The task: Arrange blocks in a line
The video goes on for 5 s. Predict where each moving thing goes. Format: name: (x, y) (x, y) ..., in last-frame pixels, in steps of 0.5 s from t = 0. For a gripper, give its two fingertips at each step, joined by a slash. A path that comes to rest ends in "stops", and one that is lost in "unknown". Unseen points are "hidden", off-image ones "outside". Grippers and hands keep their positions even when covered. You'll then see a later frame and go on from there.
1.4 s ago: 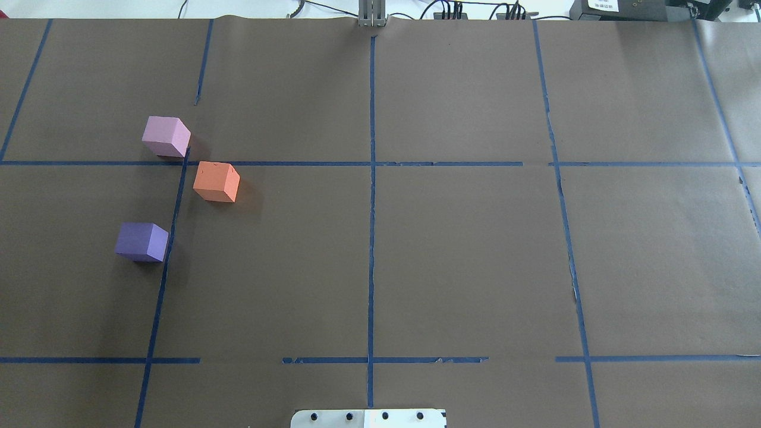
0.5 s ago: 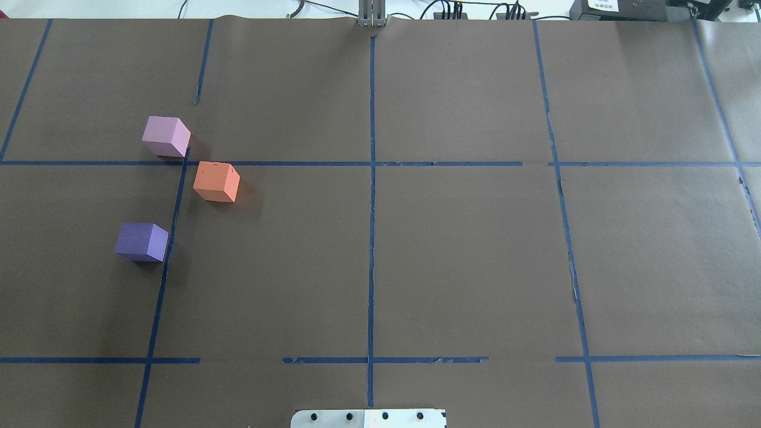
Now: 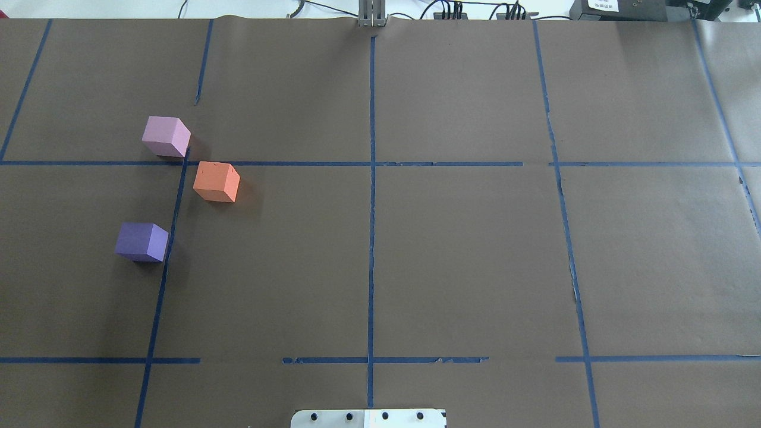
robot's left gripper: outside outside outside outside outside (50, 121)/(95, 127) (140, 147)/(182, 154) (177, 170)/(218, 174) (186, 178)/(228, 177) (191, 184)/(232, 184) (193, 187)/(234, 188)

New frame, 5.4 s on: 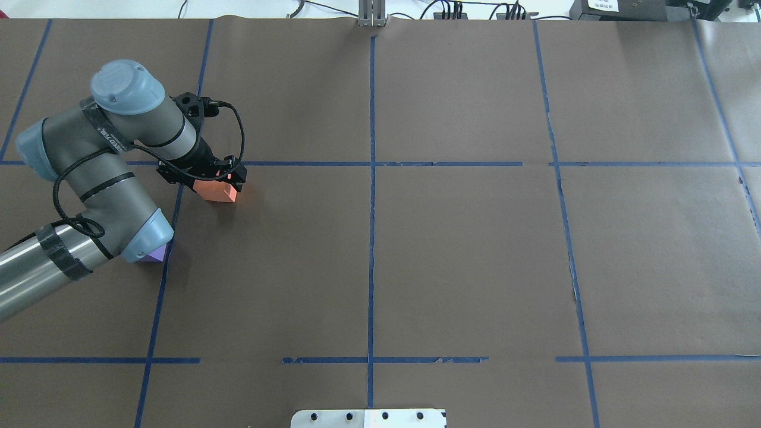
orange block: (216, 182) (216, 182) (216, 179) (216, 171) (206, 163) (162, 155) (127, 161) (126, 168) (136, 167) (142, 171) (147, 176)
robot's left gripper: (196, 187)/(236, 187) (198, 187)/(235, 188) (199, 186)/(236, 187) (204, 185)/(235, 186) (196, 163)/(225, 163) (152, 149)/(183, 148) (109, 163)/(140, 166) (108, 170)/(139, 172) (122, 168)/(151, 171) (127, 175)/(156, 177) (132, 178)/(160, 181)

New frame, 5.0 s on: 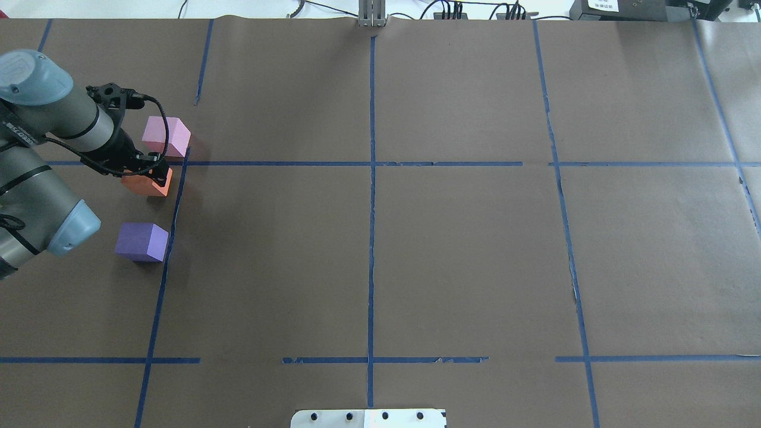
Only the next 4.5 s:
robot's left gripper: (132, 178)/(160, 181) (136, 185)/(164, 187) (137, 189)/(165, 191) (130, 189)/(168, 192) (127, 185)/(169, 189) (118, 176)/(161, 180) (63, 128)/(112, 133) outside outside outside

